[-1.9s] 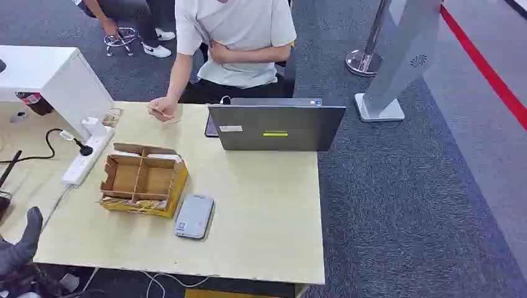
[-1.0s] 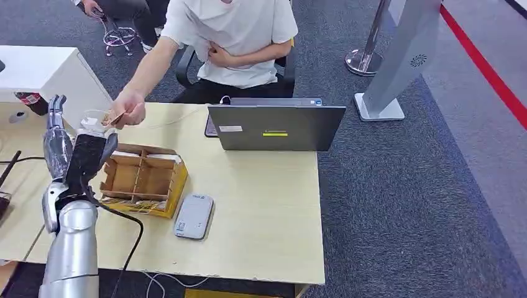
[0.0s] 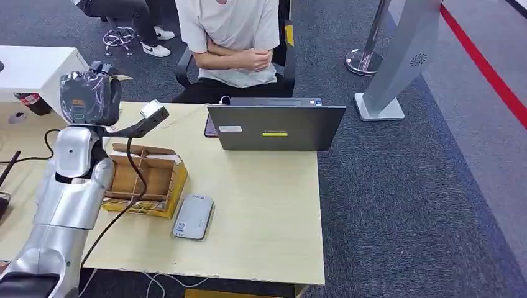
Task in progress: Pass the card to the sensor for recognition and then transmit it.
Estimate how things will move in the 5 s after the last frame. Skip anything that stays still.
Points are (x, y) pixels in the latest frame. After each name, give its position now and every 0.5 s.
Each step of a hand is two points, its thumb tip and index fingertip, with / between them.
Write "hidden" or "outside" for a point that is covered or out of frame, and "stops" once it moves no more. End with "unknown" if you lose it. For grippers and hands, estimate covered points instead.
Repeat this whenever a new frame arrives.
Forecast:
yellow printed card: (118, 77) (151, 138) (172, 188) (174, 196) (176, 205) (178, 213) (180, 198) (154, 145) (129, 109) (159, 120) (174, 131)
robot hand: (115, 82)/(112, 72) (149, 142)/(148, 130) (172, 192)/(173, 180) (174, 198)/(176, 187) (176, 207)/(179, 196) (178, 215)/(180, 204) (178, 201)/(179, 189) (155, 148)/(155, 137) (129, 114)/(126, 96) (146, 140)/(136, 97) (168, 198)/(162, 151)
human hand on the left: (265, 52)/(271, 54) (273, 30)/(278, 32) (278, 23)/(282, 25) (278, 32)/(282, 36) (279, 40)/(282, 45) (280, 47)/(282, 52) (251, 63)/(251, 70) (171, 100)/(175, 120) (130, 99)/(138, 111) (158, 109)/(155, 112) (179, 115)/(170, 124)
human hand on the right: (208, 39)/(203, 45) (215, 44)/(209, 49) (219, 47)/(212, 51) (218, 45)/(212, 50) (218, 44)/(212, 49) (218, 44)/(212, 49) (215, 42)/(209, 48) stops

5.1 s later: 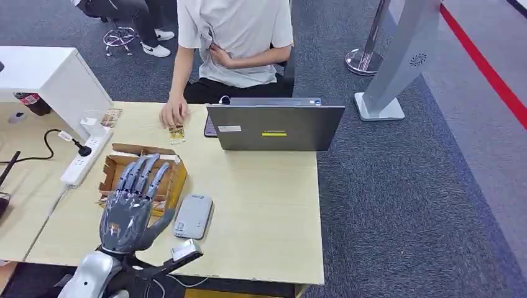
robot hand: (172, 210)/(167, 164) (158, 244)/(162, 197) (144, 238)/(146, 192) (137, 226)/(138, 182) (138, 215)/(136, 171) (141, 209)/(138, 165) (143, 209)/(137, 167) (147, 220)/(149, 177) (145, 227)/(152, 186) (140, 224)/(147, 183) (138, 218)/(144, 177)
human hand on the right: (212, 44)/(207, 50) (211, 44)/(207, 50) (222, 65)/(219, 72) (237, 93)/(234, 101) stops

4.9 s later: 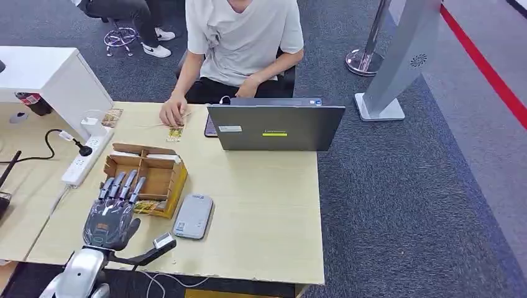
robot hand: (137, 220)/(143, 178) (141, 213)/(147, 176) (140, 207)/(143, 196) (140, 198)/(143, 188) (136, 177)/(138, 167) (149, 187)/(150, 159) (160, 227)/(162, 188) (147, 233)/(147, 193) (128, 213)/(128, 174) (130, 213)/(132, 173) (133, 213)/(134, 172)
human hand on the left: (184, 114)/(175, 128) (184, 114)/(175, 128) (183, 114)/(175, 127) (181, 113)/(174, 124) (180, 120)/(175, 130) (165, 140)/(151, 149) (156, 146)/(142, 153) (163, 141)/(149, 146) (160, 139)/(147, 144) stops

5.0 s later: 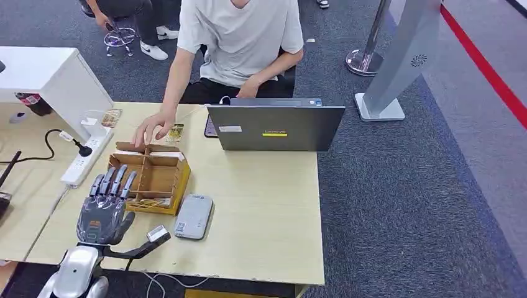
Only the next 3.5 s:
yellow printed card: (143, 203) (143, 203) (143, 203) (143, 203) (143, 201) (142, 194) (132, 168) (131, 119)
small pale card: (310, 40) (310, 40) (310, 40) (316, 31) hidden hidden hidden hidden
robot hand: (133, 213)/(134, 172) (135, 213)/(137, 172) (138, 215)/(140, 175) (140, 210)/(139, 190) (137, 205)/(138, 196) (135, 198)/(136, 189) (114, 174)/(115, 165) (117, 124)/(116, 115)
human hand on the left: (158, 137)/(147, 144) (158, 137)/(147, 144) (157, 137)/(147, 144) (157, 137)/(147, 144) (157, 138)/(147, 145) (157, 138)/(147, 145) (157, 137)/(147, 145) (134, 106)/(134, 115)

